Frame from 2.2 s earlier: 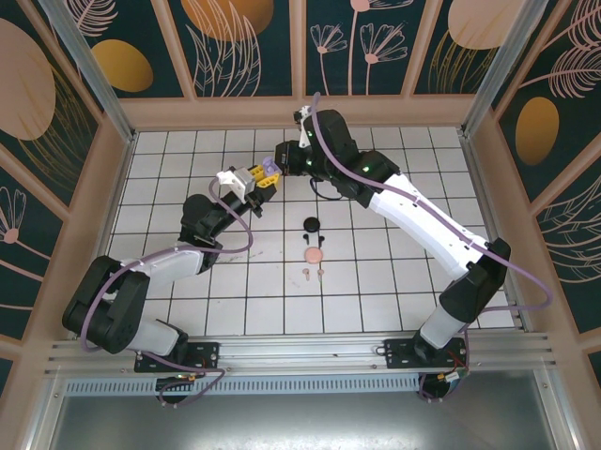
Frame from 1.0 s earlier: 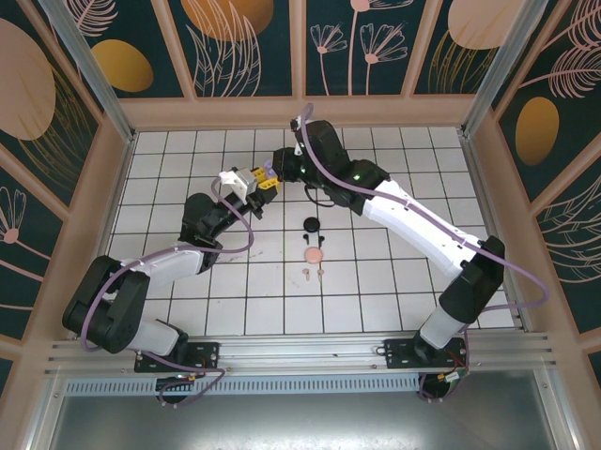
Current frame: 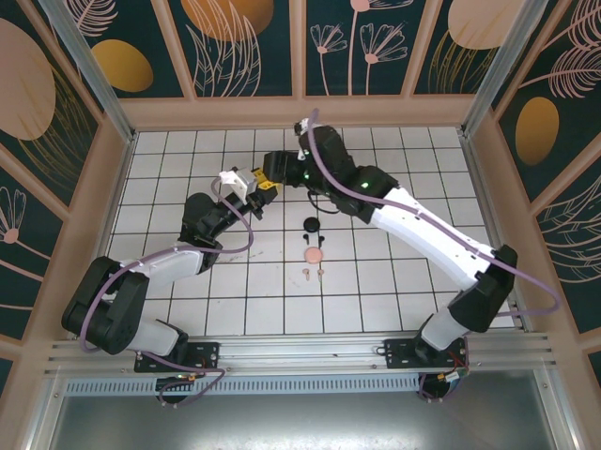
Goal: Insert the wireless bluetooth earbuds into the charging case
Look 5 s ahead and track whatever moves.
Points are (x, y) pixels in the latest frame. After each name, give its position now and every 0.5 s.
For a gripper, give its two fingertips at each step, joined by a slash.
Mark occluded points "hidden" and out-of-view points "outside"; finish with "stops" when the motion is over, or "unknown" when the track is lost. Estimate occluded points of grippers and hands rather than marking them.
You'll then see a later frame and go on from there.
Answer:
purple charging case: hidden (279, 174) (281, 178) (282, 187) (278, 195) (274, 204) (270, 212) (267, 212) stops
robot's left gripper: (275, 172)/(279, 177) (278, 176)/(282, 181) (282, 182)/(286, 187) (279, 182)/(283, 185) (280, 208)/(283, 207) (273, 215)/(276, 214) (269, 215)/(274, 212) (249, 211)/(259, 208) (228, 180)/(246, 177) (213, 173)/(242, 165) (206, 174)/(233, 163)
robot's right gripper: (269, 161)/(293, 161) (282, 140)/(286, 141) (284, 167)/(284, 167) (318, 180)/(326, 182) (320, 204)/(336, 207) (321, 206)/(339, 209) (320, 205)/(341, 209) (321, 211)/(343, 215) (313, 235)/(336, 236) (309, 252)/(332, 257) (301, 247)/(323, 254)

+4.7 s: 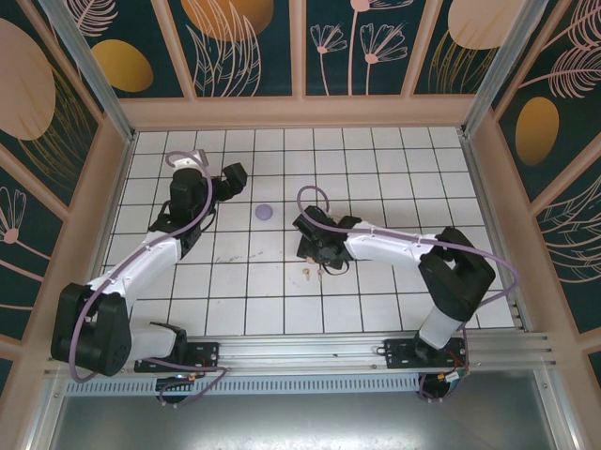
pink charging case: (313, 255) hidden hidden hidden hidden hidden (286, 193) (282, 189) stops
robot's left gripper: (211, 177)/(238, 167) (202, 174)/(229, 161) (199, 173)/(227, 160) (199, 175)/(226, 160) (205, 173)/(229, 161) (232, 190)/(251, 185) (249, 198)/(261, 196) (269, 205)/(276, 203) (273, 198)/(279, 196) (275, 197)/(279, 195) (278, 196)/(279, 195)
robot's right gripper: (307, 251)/(330, 258) (302, 249)/(323, 256) (304, 251)/(324, 258) (306, 251)/(321, 256) (305, 242)/(319, 247) (300, 192)/(313, 200) (282, 187)/(293, 195) (278, 183)/(289, 192) (273, 186)/(284, 194) stops

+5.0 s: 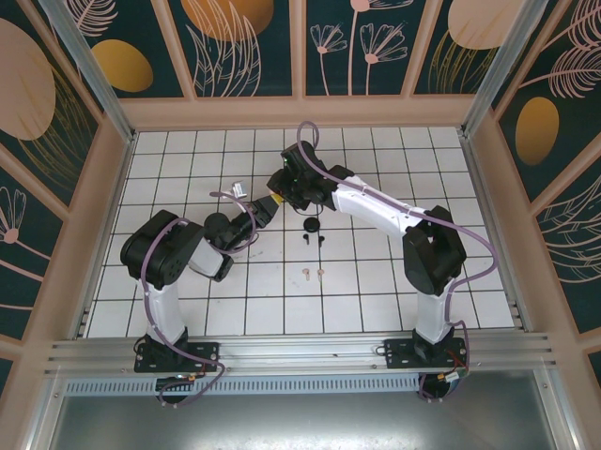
pink charging case: (278, 189) (277, 189) (278, 188) (299, 190) (306, 198) (306, 197) (305, 195) stops
robot's left gripper: (278, 196)/(279, 195) (278, 195)/(279, 194) (278, 193)/(280, 193) (298, 196)/(299, 196) (304, 202)/(305, 203) (305, 202)/(306, 202) stops
robot's right gripper: (273, 187)/(284, 195) (273, 185)/(285, 194) (290, 165)/(306, 180) (316, 176)/(334, 181) (310, 193)/(325, 191) (308, 198)/(321, 196) (321, 199)/(332, 200) (323, 197)/(332, 197) (316, 195)/(323, 195) (313, 197)/(318, 198) (312, 193)/(315, 193)

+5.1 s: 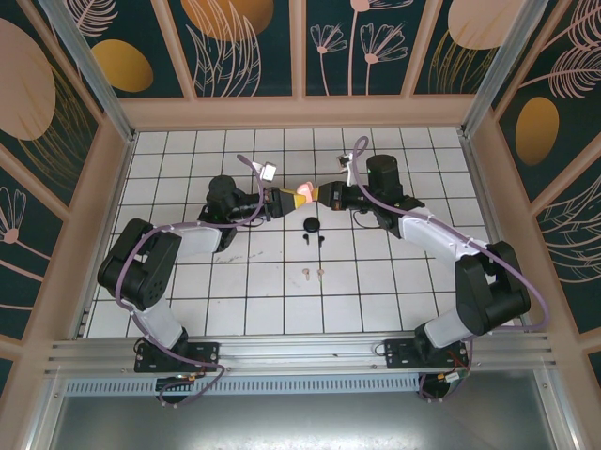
pink charging case: (305, 192) (307, 192) (305, 208) (303, 236) (300, 264) (300, 270) (300, 270) (300, 270) (299, 269) (304, 256) (319, 207)
black charging case: (311, 224) (311, 224) (313, 222) (318, 218) (322, 214) stops
black earbud: (306, 238) (306, 238) (300, 238) (289, 237) (279, 236) stops
pink earbud: (306, 274) (306, 274) (312, 279) (321, 289) (330, 298) stops
pink earbud: (320, 274) (320, 274) (324, 274) (330, 273) (336, 273) hidden hidden hidden (337, 273) stops
robot's left gripper: (304, 197)/(304, 199) (303, 196)/(305, 198) (297, 187)/(303, 192) (284, 184)/(293, 188) (265, 181)/(284, 183) (233, 170)/(258, 169) (223, 176)/(250, 171) (224, 176)/(250, 171) (226, 177)/(252, 172) (241, 177)/(265, 177) (275, 193)/(288, 201)
robot's right gripper: (313, 193)/(314, 193) (314, 192)/(314, 192) (320, 191)/(320, 191) (324, 203)/(325, 203) (310, 229)/(321, 228) (309, 262)/(322, 263) (305, 270)/(315, 271) (306, 274)/(314, 275) (307, 272)/(307, 272) (311, 260)/(311, 260) (328, 209)/(328, 209)

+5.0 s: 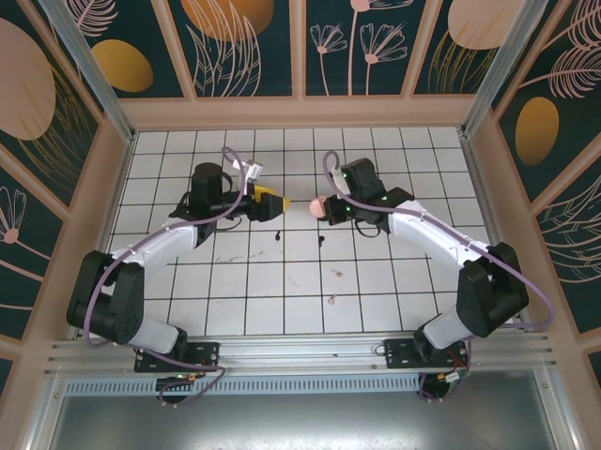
pink charging case: (319, 207) (313, 202) (311, 207) (308, 207) (305, 208) (298, 198) (290, 185) (283, 172) (271, 166) (268, 163) (267, 163)
robot's left gripper: (275, 193)/(288, 201) (289, 199)/(295, 205) (299, 204)/(304, 211) (301, 209)/(305, 216) (302, 213)/(304, 217) (302, 214)/(303, 216) (300, 203)/(301, 205) (283, 176)/(286, 178) (271, 169)/(275, 171) stops
robot's right gripper: (328, 208)/(328, 208) (321, 203)/(322, 203) (316, 209)/(316, 209) (310, 208)/(310, 208) (309, 209)/(310, 209) (309, 209)/(312, 207) (323, 202)/(338, 197) (323, 283)/(339, 280) (324, 305)/(341, 303) (320, 306)/(336, 305) (316, 305)/(332, 304)

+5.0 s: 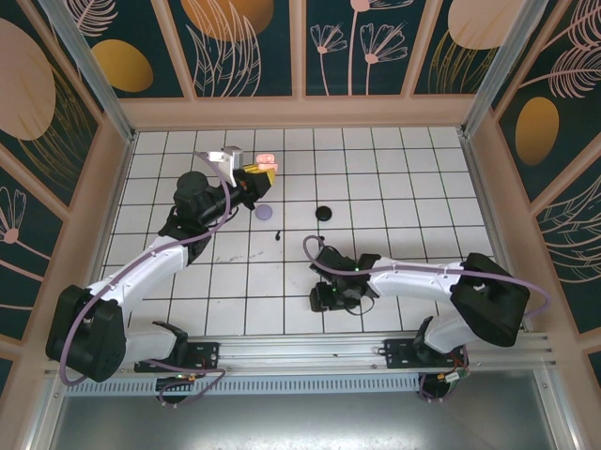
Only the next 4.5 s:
pink charging case: (267, 163) (267, 163) (262, 163) (262, 163) (262, 163) (262, 163) (261, 163) (257, 161) (252, 159) (252, 159)
robot's left gripper: (268, 168)/(272, 170) (268, 168)/(272, 170) (264, 168)/(268, 170) (264, 168)/(268, 170) (264, 168)/(268, 170) (264, 168)/(268, 170) (262, 168)/(266, 170) (258, 166)/(262, 168) stops
robot's right gripper: (316, 305)/(333, 304) (293, 290)/(308, 288) (300, 273)/(315, 272) (303, 273)/(317, 271) (301, 282)/(314, 280) (301, 281)/(317, 278) (310, 282)/(323, 273) (308, 283)/(318, 273) (306, 286)/(314, 277) (308, 287)/(314, 280)

